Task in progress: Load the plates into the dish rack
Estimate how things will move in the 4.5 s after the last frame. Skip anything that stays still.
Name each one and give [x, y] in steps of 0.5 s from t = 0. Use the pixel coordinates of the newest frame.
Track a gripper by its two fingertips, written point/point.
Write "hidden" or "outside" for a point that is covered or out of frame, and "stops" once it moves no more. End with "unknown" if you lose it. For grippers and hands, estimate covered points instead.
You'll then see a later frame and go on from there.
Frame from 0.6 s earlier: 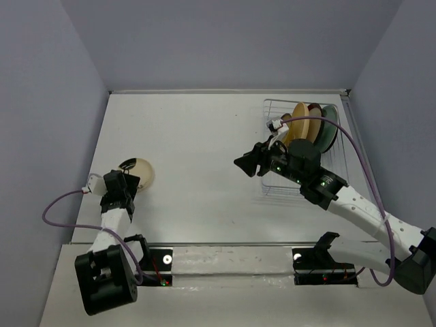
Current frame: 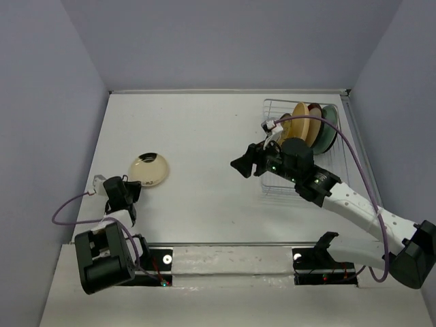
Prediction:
cream plate with dark markings: [149, 170] [189, 171] [212, 171] [261, 122] [282, 112] [277, 125] [275, 130] stops
robot's left gripper: [138, 182]/[138, 182] [174, 166]/[174, 166] [192, 172]/[194, 173] [186, 162]/[199, 174] [181, 169]/[198, 180] [179, 168]/[196, 179] [179, 168]/[196, 178] [176, 166]/[195, 173] [173, 160]/[192, 166] [167, 162]/[186, 171]
robot's right gripper: [230, 162]/[242, 156] [219, 159]/[237, 150] [217, 168]/[218, 168] [265, 100]/[267, 100] [291, 107]/[293, 107] [284, 119]/[286, 119] [275, 123]/[289, 123] [279, 115]/[301, 114] [261, 180]/[269, 174] [264, 184]/[269, 175]

